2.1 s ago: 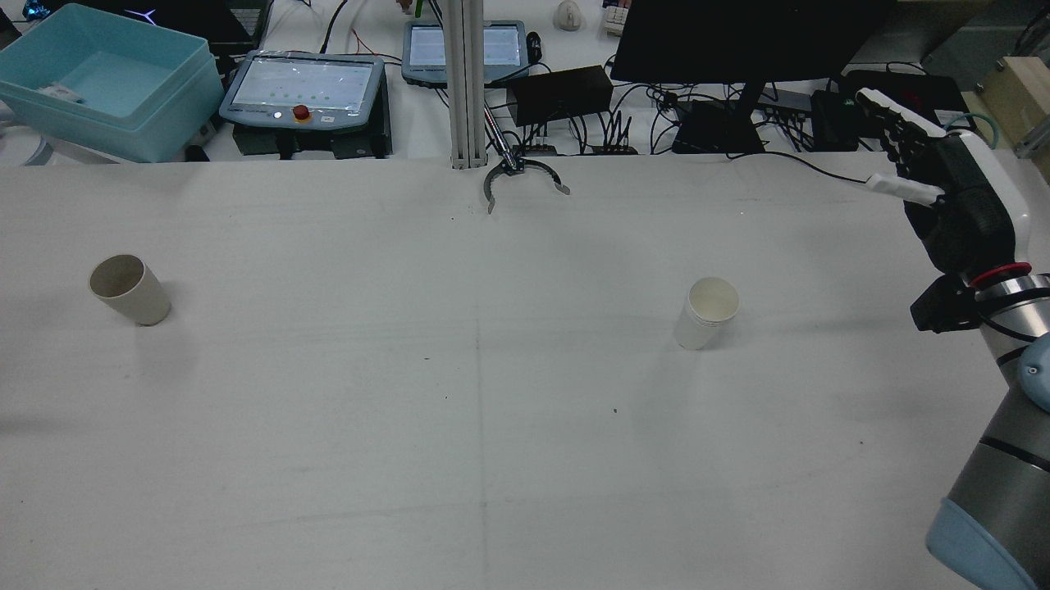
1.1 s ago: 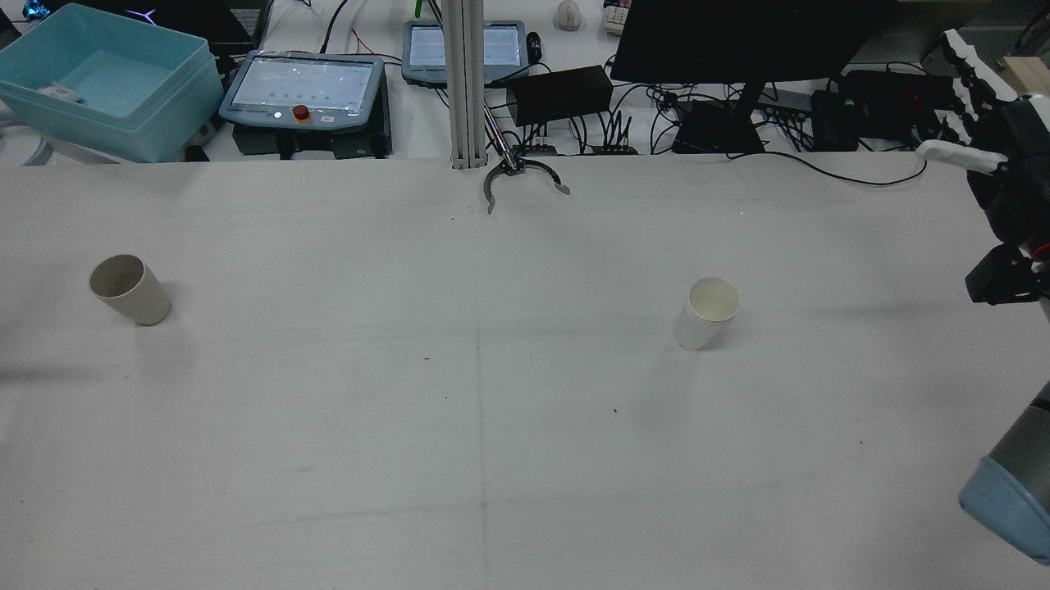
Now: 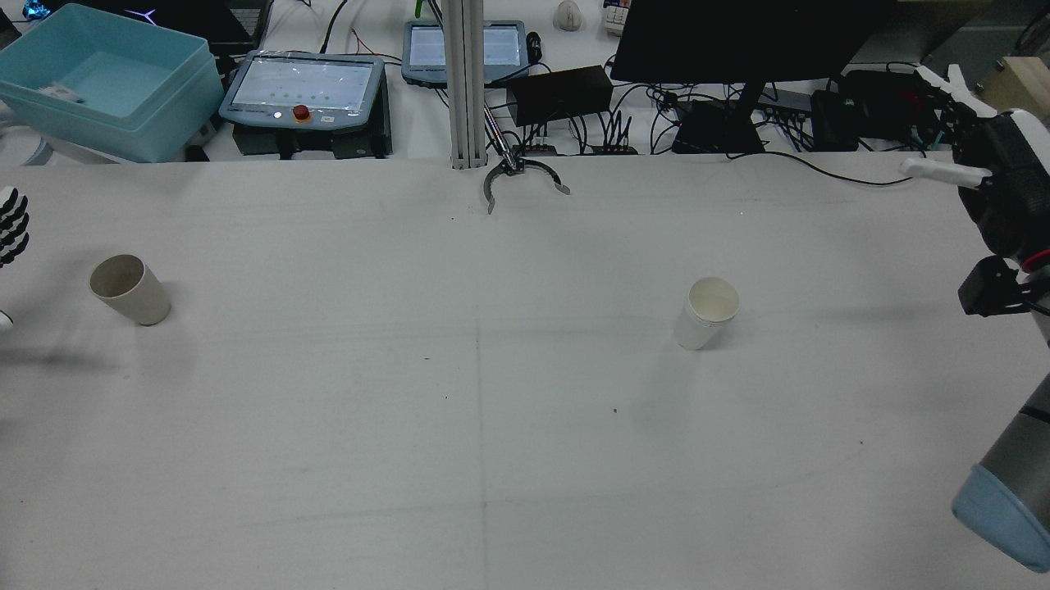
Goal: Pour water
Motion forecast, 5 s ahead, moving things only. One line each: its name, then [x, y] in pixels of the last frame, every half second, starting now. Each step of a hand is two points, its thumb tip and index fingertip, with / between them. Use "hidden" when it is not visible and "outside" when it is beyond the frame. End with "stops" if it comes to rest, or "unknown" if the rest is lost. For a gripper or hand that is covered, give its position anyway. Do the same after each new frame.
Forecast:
beige paper cup: [131, 290] [131, 290] [131, 290] [131, 290] [133, 289] [134, 288] [131, 289] [130, 290] [121, 276] [107, 236] [107, 223]
left robot hand: [11, 323]/[16, 188] [53, 341]/[50, 208] [90, 342]/[88, 213] [105, 337]/[107, 210] [137, 340]/[143, 220] [146, 338]/[154, 222] [144, 334]/[152, 228] [143, 332]/[161, 272] [151, 301]/[149, 260] [140, 256]/[137, 218] [140, 246]/[138, 203]
right robot hand: [901, 166]/[915, 67] [890, 174]/[903, 77] [888, 177]/[899, 80] [888, 178]/[898, 82] [890, 179]/[900, 82] [898, 173]/[908, 77] [901, 170]/[909, 77] [902, 170]/[911, 77] [898, 174]/[907, 81] [874, 192]/[890, 101] [792, 247]/[829, 157]

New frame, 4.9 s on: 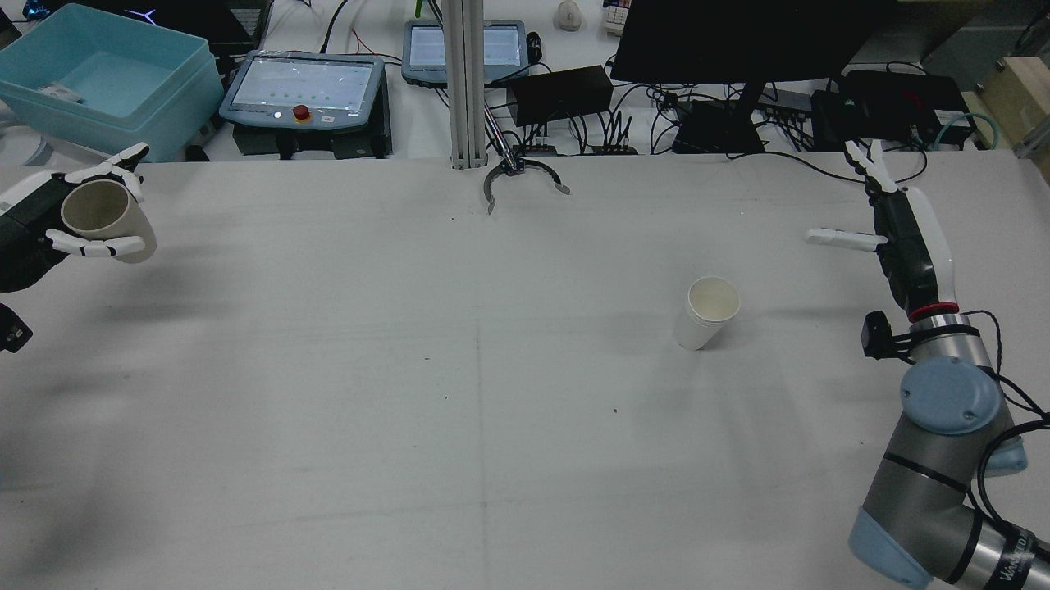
beige paper cup: [110, 221] [96, 230] [90, 235] [82, 242] [71, 252] [65, 258] [64, 260] [64, 262] [64, 263] [84, 252] [111, 237]
left robot hand: [143, 244]/[141, 202] [131, 252]/[130, 210] [125, 257]/[124, 214] [116, 264]/[116, 222] [104, 274]/[105, 233] [99, 279]/[99, 238] [98, 281]/[98, 241] [98, 283]/[98, 242] [98, 285]/[98, 244] [119, 273]/[119, 232] [144, 258]/[144, 217]
right robot hand: [807, 234]/[845, 144] [745, 290]/[780, 199] [727, 317]/[756, 222] [720, 313]/[749, 223] [711, 312]/[741, 228] [696, 324]/[726, 241] [684, 327]/[711, 249] [674, 325]/[697, 256] [663, 323]/[682, 262] [664, 311]/[688, 258] [667, 296]/[700, 251]

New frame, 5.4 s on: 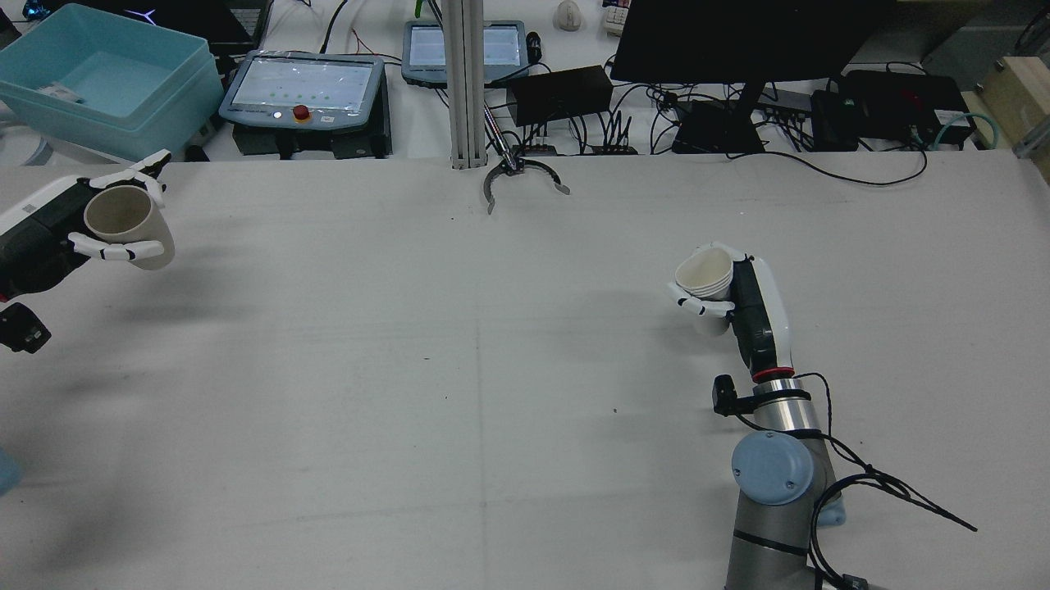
beige paper cup: [130, 226] [364, 253] [493, 305] [535, 334] [535, 334] [527, 326] [488, 281] [365, 244] [206, 229] [49, 224] hidden
white stacked paper cups: [707, 287] [730, 232] [722, 190] [668, 172] [588, 188] [580, 226] [599, 229] [662, 184] [739, 133] [811, 88] [820, 97]
left robot hand: [162, 247]/[162, 206] [391, 282]/[396, 240] [518, 342]/[525, 292] [559, 374]/[568, 320] [559, 374]/[568, 320] [552, 363]/[559, 309] [512, 311]/[519, 263] [393, 266]/[397, 224] [238, 245]/[238, 207] [83, 234]/[80, 199] outside
right robot hand: [669, 285]/[709, 246] [691, 232]/[729, 187] [676, 198]/[714, 142] [615, 198]/[642, 120] [536, 236]/[551, 135] [533, 274]/[542, 173] [554, 274]/[564, 176] [613, 217]/[638, 130] [688, 147]/[729, 77] [757, 86]/[812, 30] [766, 96]/[821, 40]

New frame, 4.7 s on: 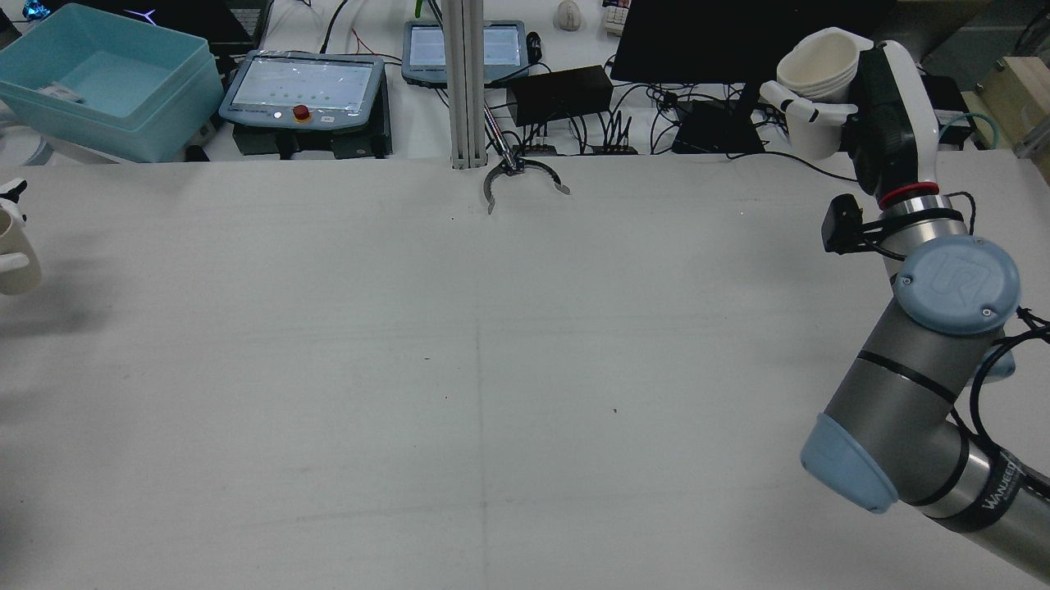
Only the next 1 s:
right robot hand: [763, 88]/[819, 33] [767, 100]/[823, 44] [763, 111]/[817, 55]

